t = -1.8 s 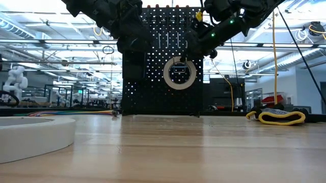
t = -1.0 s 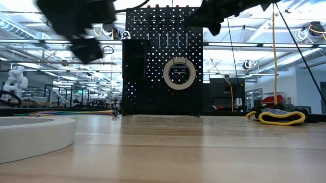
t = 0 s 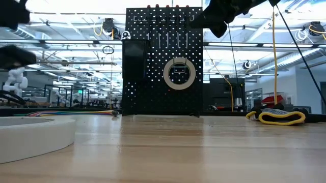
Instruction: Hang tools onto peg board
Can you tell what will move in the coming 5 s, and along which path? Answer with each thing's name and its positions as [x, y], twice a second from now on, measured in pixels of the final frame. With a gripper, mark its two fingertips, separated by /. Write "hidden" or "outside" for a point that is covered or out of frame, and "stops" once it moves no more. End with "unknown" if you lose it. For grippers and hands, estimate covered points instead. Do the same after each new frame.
masking tape roll: hidden hidden [15, 44] hidden hidden hidden hidden hidden hidden [186, 24] [181, 51]
masking tape roll: [13, 139] [13, 140] [34, 145] [41, 147] stops
robot's left gripper: outside outside [15, 88]/[8, 87] outside outside outside outside outside outside outside [155, 25]/[153, 10]
robot's right gripper: [191, 26]/[191, 26] [191, 25]/[191, 25] [190, 24]/[190, 24] outside outside outside outside outside outside outside [189, 45]/[188, 48]

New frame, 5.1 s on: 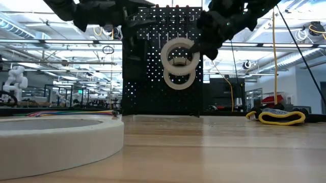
masking tape roll: [180, 56] [181, 67] [181, 72] stops
masking tape roll: [41, 147] [41, 147] [41, 147] [41, 147] [41, 147] [41, 147] [41, 147] [41, 147] [41, 147] [47, 142] [58, 133]
robot's left gripper: [156, 22]/[154, 7] [157, 18]/[155, 2] [157, 17]/[155, 1] [157, 16]/outside [157, 17]/[155, 1] [158, 18]/[156, 2] [158, 17]/[156, 2] [107, 51]/[104, 31] [81, 75]/[71, 59] [98, 116]/[90, 110] [80, 142]/[62, 145]
robot's right gripper: [189, 50]/[189, 53] [188, 67]/[189, 68] [189, 67]/[192, 73] [192, 46]/[194, 53] [182, 42]/[182, 42] [182, 56]/[182, 56] [181, 63]/[181, 63] [182, 34]/[182, 34] [189, 16]/[189, 20] [204, 29]/[202, 41] [215, 39]/[212, 50]

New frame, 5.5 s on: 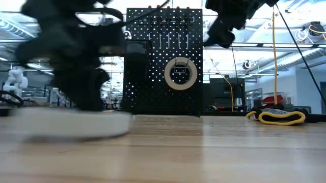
masking tape roll: [70, 124] [115, 0] hidden hidden hidden hidden hidden hidden [183, 62] [182, 70] [182, 71]
robot's left gripper: [100, 121]/[97, 121] outside outside outside outside [149, 13]/outside [143, 22]/[144, 9] [147, 19]/[148, 8] stops
robot's right gripper: [209, 35]/[206, 46] outside outside outside outside outside [204, 29]/[204, 31] [196, 48]/[196, 50] [190, 58]/[191, 60] [192, 64]/[193, 66] [192, 59]/[194, 63]

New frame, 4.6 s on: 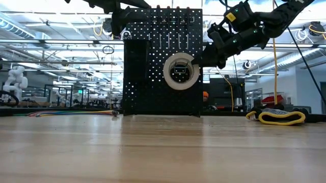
robot's left gripper: [147, 20]/[148, 8] [145, 23]/[146, 11] [144, 25]/[145, 14] [144, 26]/[146, 16] [144, 26]/[146, 16] [144, 27]/[146, 16] [144, 27]/[146, 16] [144, 27]/[146, 17] [144, 27]/[146, 17] [151, 34]/[150, 24] [155, 48]/[151, 38]
robot's right gripper: [191, 63]/[193, 66] [193, 54]/[195, 57] [191, 41]/[191, 41] [181, 50]/[181, 50] [182, 54]/[182, 54] [183, 44]/[183, 44] [180, 52]/[180, 52] [185, 57]/[185, 57] [186, 31]/[186, 31] outside outside

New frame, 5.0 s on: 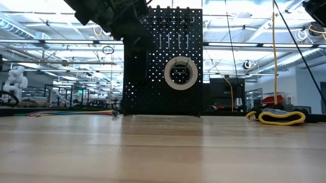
masking tape roll: hidden hidden hidden [296, 48] [223, 48] [198, 49] [194, 54] [194, 55] [187, 25] [187, 0] [187, 0]
robot's left gripper: [155, 48]/[151, 38] [155, 48]/[151, 37] [168, 33]/[168, 20] [175, 22]/[176, 6] [177, 23]/[181, 6] [181, 48]/[188, 31] [182, 47]/[186, 39] [180, 51]/[183, 44] [173, 14]/[174, 7] outside outside
robot's right gripper: outside outside outside outside [222, 51]/[223, 51] [196, 54]/[197, 54] [200, 60]/[200, 60] [192, 25]/[194, 38] outside outside outside

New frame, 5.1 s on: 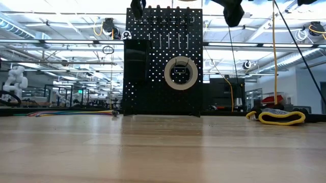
masking tape roll: [187, 0] [186, 5] [185, 18] [184, 46] [183, 69] [181, 72] stops
robot's left gripper: outside outside [158, 19]/[160, 3] [154, 22]/[155, 5] [154, 22]/[155, 6] [154, 22]/[155, 6] [154, 22]/[156, 6] [154, 24]/[156, 8] [153, 26]/[156, 12] stops
robot's right gripper: outside outside [197, 8]/[197, 13] [194, 40]/[194, 43] [191, 61]/[192, 63] [191, 65]/[194, 72] [193, 52]/[196, 62] [193, 37]/[195, 43] [188, 46]/[188, 46] [187, 55]/[187, 55] [187, 43]/[187, 43]

